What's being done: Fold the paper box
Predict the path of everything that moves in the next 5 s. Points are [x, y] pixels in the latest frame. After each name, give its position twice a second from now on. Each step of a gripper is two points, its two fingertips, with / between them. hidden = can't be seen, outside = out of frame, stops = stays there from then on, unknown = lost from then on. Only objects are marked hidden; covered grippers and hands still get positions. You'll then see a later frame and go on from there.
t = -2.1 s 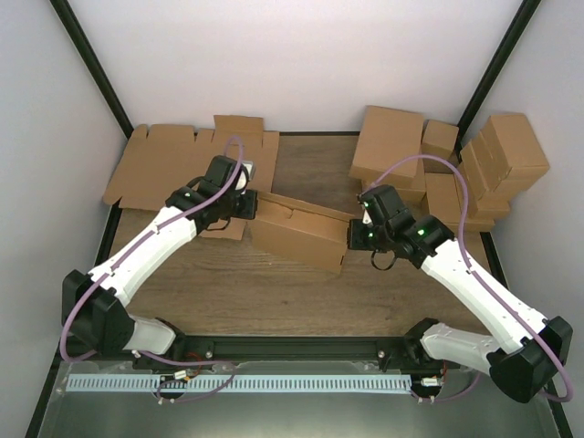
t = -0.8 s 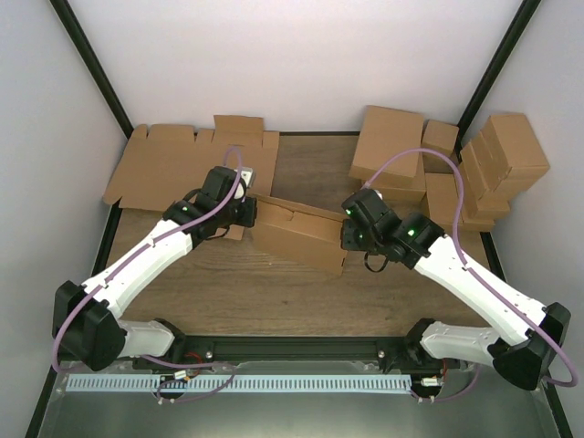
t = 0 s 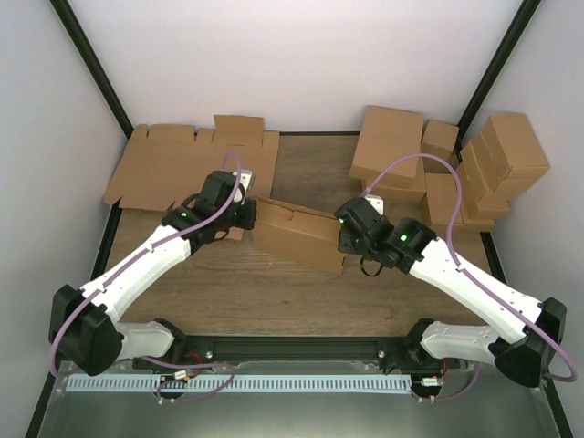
robot's left gripper: [254, 207]/[254, 207] [252, 208]/[253, 208] [249, 211]/[249, 211] [249, 213]/[249, 213] [244, 215]/[252, 216] [232, 219]/[256, 222] [221, 216]/[255, 220] [219, 214]/[243, 216] [233, 214]/[248, 215] [240, 212]/[249, 213] [246, 212]/[246, 212]
robot's right gripper: [349, 236]/[350, 236] [349, 239]/[349, 239] [349, 238]/[349, 238] [348, 238]/[348, 238] [347, 237]/[349, 238] [341, 236]/[357, 237] [336, 236]/[372, 238] [349, 244]/[374, 246] [347, 237]/[360, 238] [346, 233]/[354, 234] [349, 232]/[349, 232]

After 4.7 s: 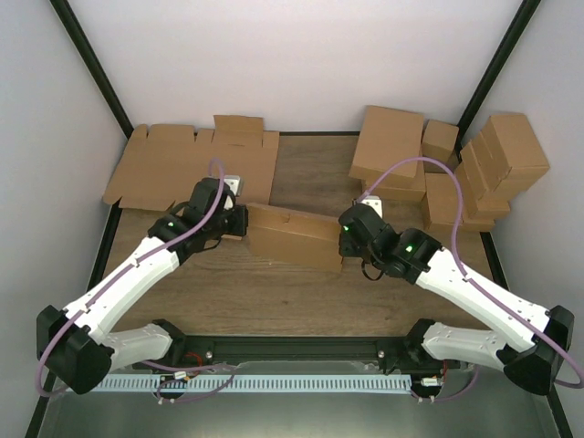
robot's left gripper: [245, 212]/[246, 212] [246, 213]/[247, 213] [247, 216]/[247, 216] [237, 211]/[260, 214] [250, 195]/[251, 195] [260, 210]/[260, 210] [260, 217]/[260, 217] [253, 197]/[253, 197] [255, 210]/[255, 210] [251, 207]/[253, 206] [243, 210]/[252, 208]
robot's right gripper: [349, 232]/[350, 233] [348, 234]/[348, 234] [347, 235]/[348, 235] [333, 233]/[353, 233] [336, 210]/[336, 210] [331, 225]/[331, 225] [330, 230]/[330, 230] [330, 216]/[330, 216] [330, 225]/[330, 225] [333, 219]/[333, 219] [334, 221]/[339, 222]

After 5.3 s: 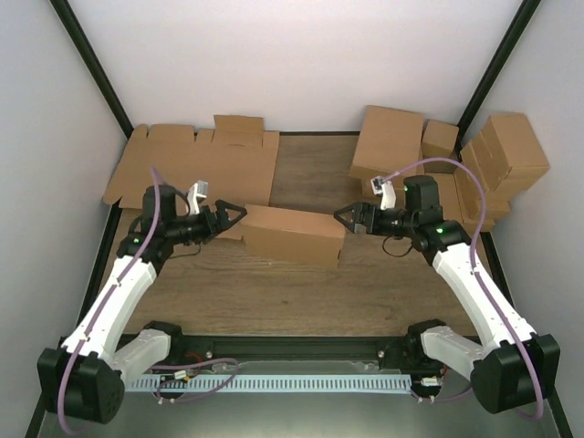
brown cardboard box: [293, 235] [289, 237] [280, 245] [275, 250] [275, 257] [273, 253] [277, 227] [293, 200] [330, 173] [367, 145] [407, 122]
robot's left gripper: [229, 223]/[246, 211] [233, 238]/[241, 214] [249, 268]/[258, 236] [250, 269]/[256, 236] [252, 262]/[258, 230] [248, 261]/[253, 240] [246, 241]/[245, 222] [249, 221]/[240, 204] [251, 220]/[242, 202] [243, 217]/[235, 189] [235, 223]/[233, 196]
robot's right gripper: [335, 214]/[357, 217] [317, 224]/[338, 223] [309, 262]/[328, 254] [306, 267]/[324, 259] [301, 279]/[316, 270] [306, 271]/[328, 260] [329, 231]/[353, 239] [337, 215]/[339, 244] [329, 209]/[325, 233] [354, 189]/[351, 208] [417, 140]/[414, 158]

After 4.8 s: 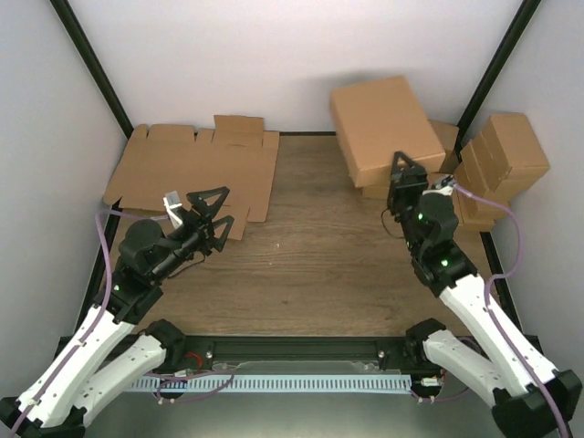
brown cardboard box: [386, 130] [410, 122] [410, 123] [401, 121] [398, 126] [396, 129] [397, 132] [400, 133] [409, 132] stops
robot's left gripper: [233, 218]/[229, 190] [238, 225]/[239, 198] [243, 226]/[248, 199] [245, 228]/[253, 200] [247, 228]/[255, 201] [244, 227]/[254, 202] [229, 214]/[251, 198] [224, 216]/[247, 199] [222, 217]/[247, 202] [200, 218]/[233, 215] [175, 226]/[211, 221]
robot's right gripper: [399, 153]/[396, 172] [420, 137]/[418, 155] [413, 142]/[412, 159] [405, 130]/[404, 154] [404, 132]/[403, 165] [377, 145]/[394, 171] [345, 145]/[345, 145] [355, 162]/[355, 162] [360, 164]/[363, 164] [336, 196]/[366, 187] [357, 220]/[390, 211]

